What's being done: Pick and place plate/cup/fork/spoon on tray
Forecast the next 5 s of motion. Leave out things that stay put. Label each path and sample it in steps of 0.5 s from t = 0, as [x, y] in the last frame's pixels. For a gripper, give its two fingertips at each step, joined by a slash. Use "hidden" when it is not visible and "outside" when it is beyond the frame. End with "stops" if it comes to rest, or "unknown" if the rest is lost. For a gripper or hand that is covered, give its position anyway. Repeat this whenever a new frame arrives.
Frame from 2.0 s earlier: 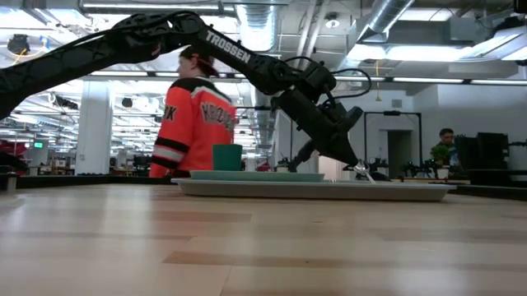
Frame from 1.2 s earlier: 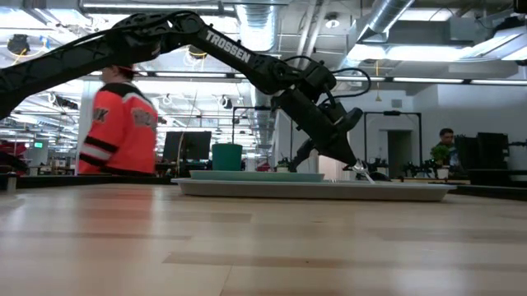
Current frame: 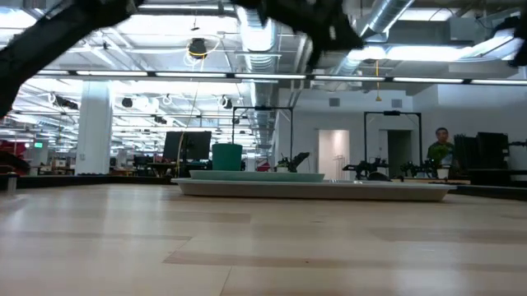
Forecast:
robot's left gripper: [366, 57]/[368, 54] outside outside outside outside outside [136, 13]/[134, 8] [139, 37]/[138, 32] [146, 73]/[145, 69] [145, 71]/[145, 67] [145, 76]/[144, 72]
robot's right gripper: [519, 37]/[515, 68] outside outside outside outside/[458, 7] [461, 1]/[458, 25] [459, 0]/[454, 24] outside/[443, 14] [456, 4]/[440, 33] [461, 44]/[440, 68] [451, 50]/[433, 74]

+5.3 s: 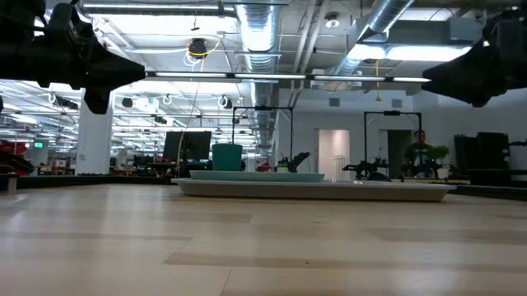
robot's right gripper: [424, 74]/[423, 88] [408, 76]/[406, 88] outside/[432, 16] [425, 28]/[418, 44] [406, 67]/[405, 80] [406, 83]/[405, 94] stops

